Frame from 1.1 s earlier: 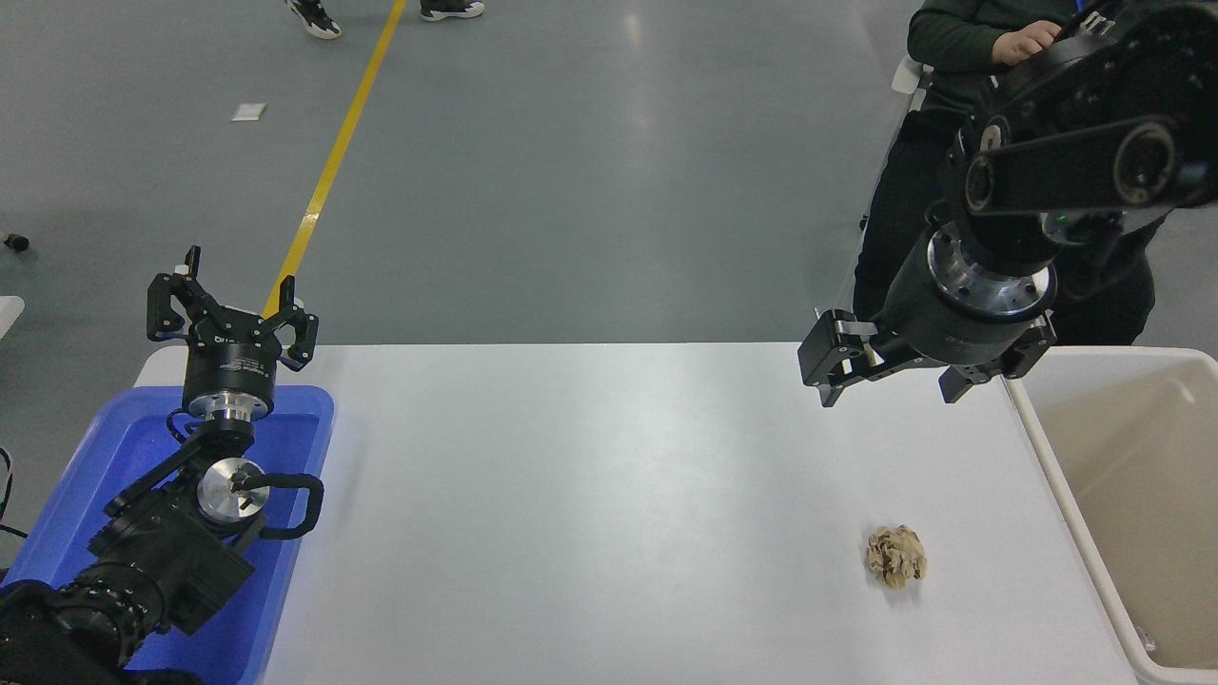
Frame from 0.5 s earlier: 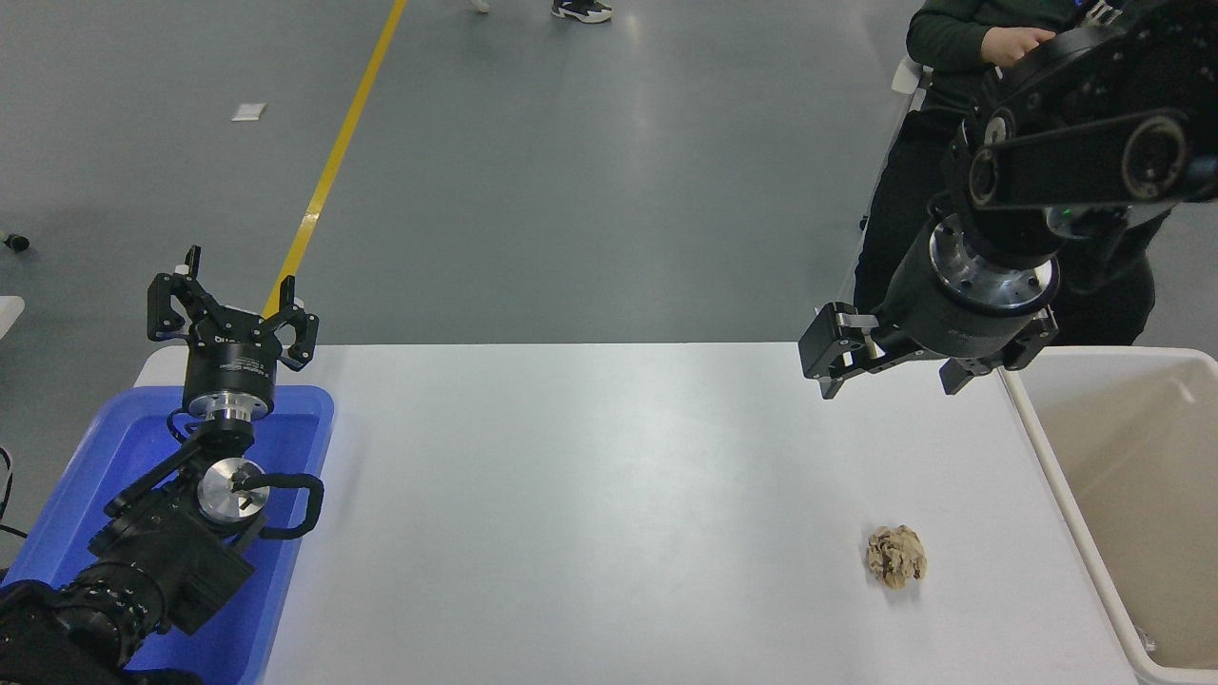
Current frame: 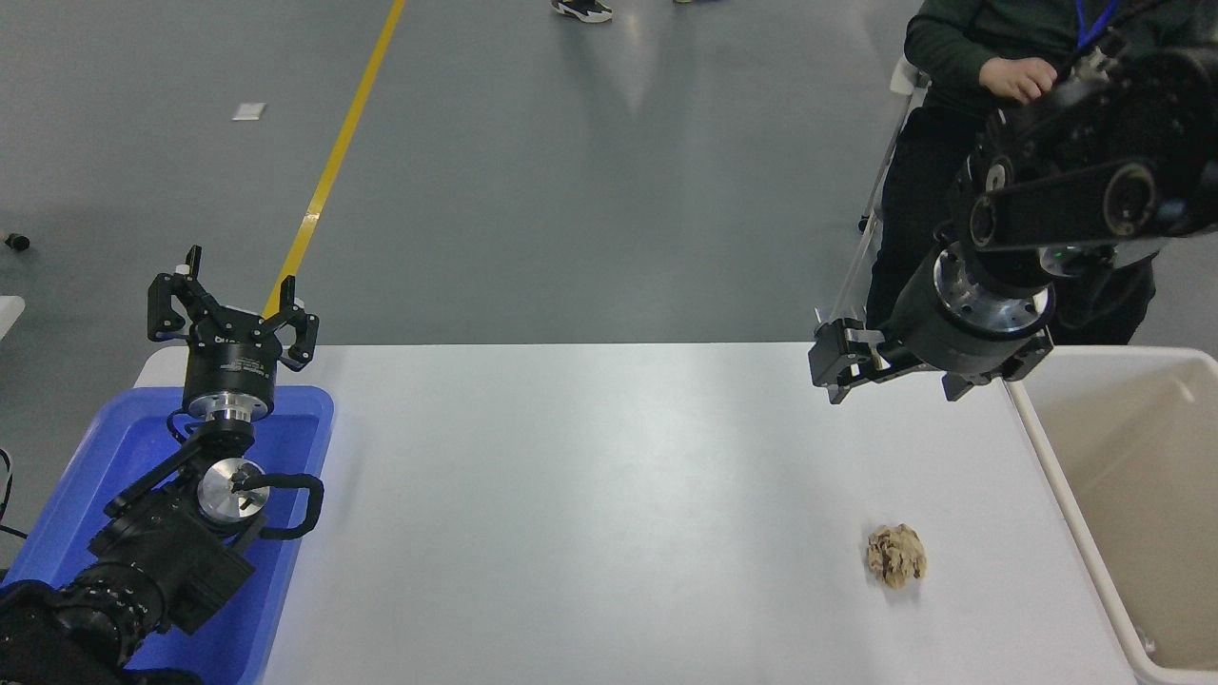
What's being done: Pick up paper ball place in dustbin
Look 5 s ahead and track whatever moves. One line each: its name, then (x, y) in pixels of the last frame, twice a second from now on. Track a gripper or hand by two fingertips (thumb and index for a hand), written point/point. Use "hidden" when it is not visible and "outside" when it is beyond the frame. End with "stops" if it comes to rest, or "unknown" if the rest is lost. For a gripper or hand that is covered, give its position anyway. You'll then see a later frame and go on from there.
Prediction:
crumpled brown paper ball: (896, 556) (896, 556) (896, 556) (896, 556) (897, 556) (903, 553) (940, 515) (1040, 414) (1118, 319) (1164, 259) (1207, 267)
multicoloured puzzle cube: hidden (1115, 179) (1108, 209) (1089, 217) (1075, 205) (1106, 163) (1143, 115) (1147, 112) (1141, 133) (1125, 173) (1138, 171)
left hand: (1052, 70)/(1047, 88) (1104, 144)/(1101, 163) (1103, 189)/(1089, 215) (1081, 197)/(1069, 229) (1067, 187)/(1061, 219) (1102, 144)/(1096, 168) (1137, 97)/(1139, 119) (1126, 98)/(1137, 127) (1122, 118)/(1135, 141) (1117, 150)/(1117, 177) (1128, 152)/(1125, 177)
right hand: outside (1136, 166)/(1113, 198) (1125, 193)/(1104, 233) (1103, 199)/(1085, 239) (1087, 187)/(1071, 225) (1117, 143)/(1100, 181) (1158, 102)/(1138, 139) (1170, 110)/(1147, 139) (1164, 129)/(1141, 156) (1150, 161)/(1127, 190) (1157, 156)/(1147, 185)
robot's right gripper: (842, 390)/(948, 389) (867, 442)/(959, 437) (862, 518)/(943, 507) (852, 544)/(928, 533) (858, 548)/(928, 536) (896, 538)/(896, 538) (925, 512)/(925, 512) (1026, 403)/(1026, 403) (1115, 288)/(1115, 288) (1171, 230)/(1171, 230) outside

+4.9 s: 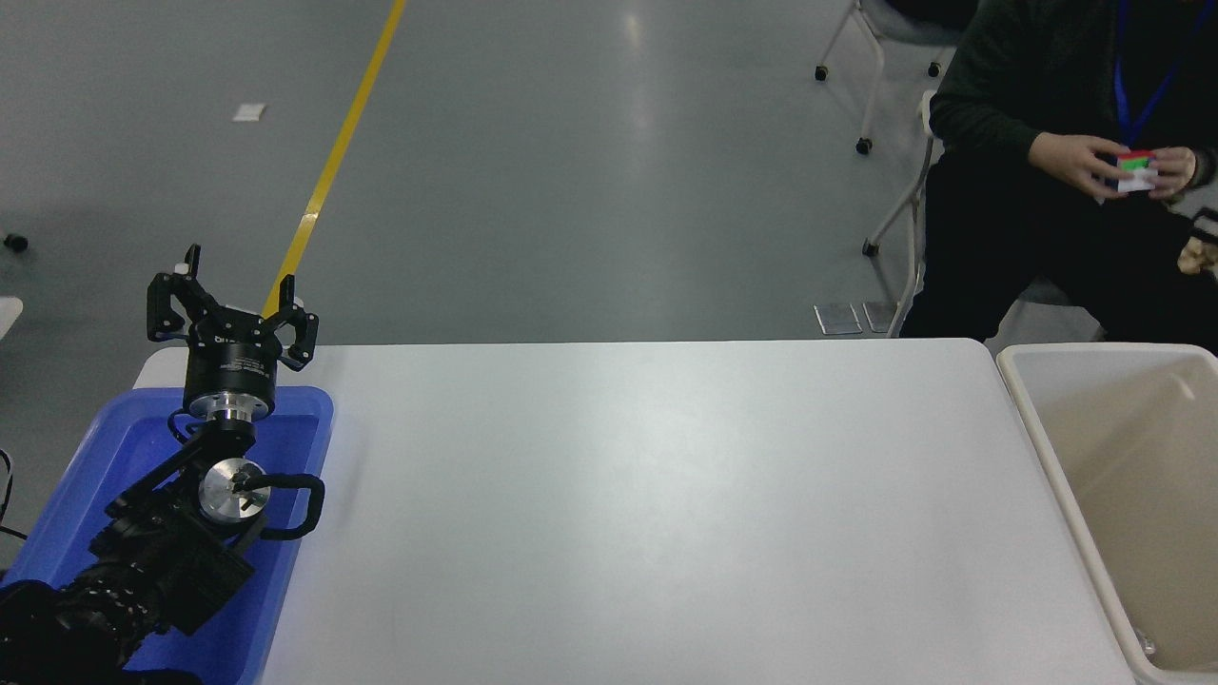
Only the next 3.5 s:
crumpled brown paper ball: (1205, 251) (1214, 332) (1145, 473) (1140, 505) hidden hidden hidden hidden
multicoloured puzzle cube: (1134, 171) (1153, 171) (1140, 249) (1090, 308) (1085, 316) (1079, 318) (1088, 316) (1094, 334)
left hand: (1127, 150)/(1121, 177) (1134, 158)/(1144, 175) (1125, 214)/(1138, 236) (1080, 292)/(1072, 324) (1088, 295)/(1070, 329) (1089, 299)/(1064, 331) (1070, 288)/(1056, 312) (1097, 315)/(1077, 332)
right hand: (1153, 154)/(1146, 183) (1174, 162)/(1151, 192) (1148, 231)/(1127, 268) (1111, 293)/(1104, 329) (1111, 299)/(1095, 337) (1100, 301)/(1098, 335) (1107, 303)/(1100, 339) (1109, 315)/(1109, 342)
robot's right gripper: outside outside (1173, 478)/(1173, 478) (1180, 483)/(1149, 551) (1199, 461)/(1164, 529) (1148, 376)/(1099, 437) (1005, 265)/(950, 324) (919, 263)/(857, 316)

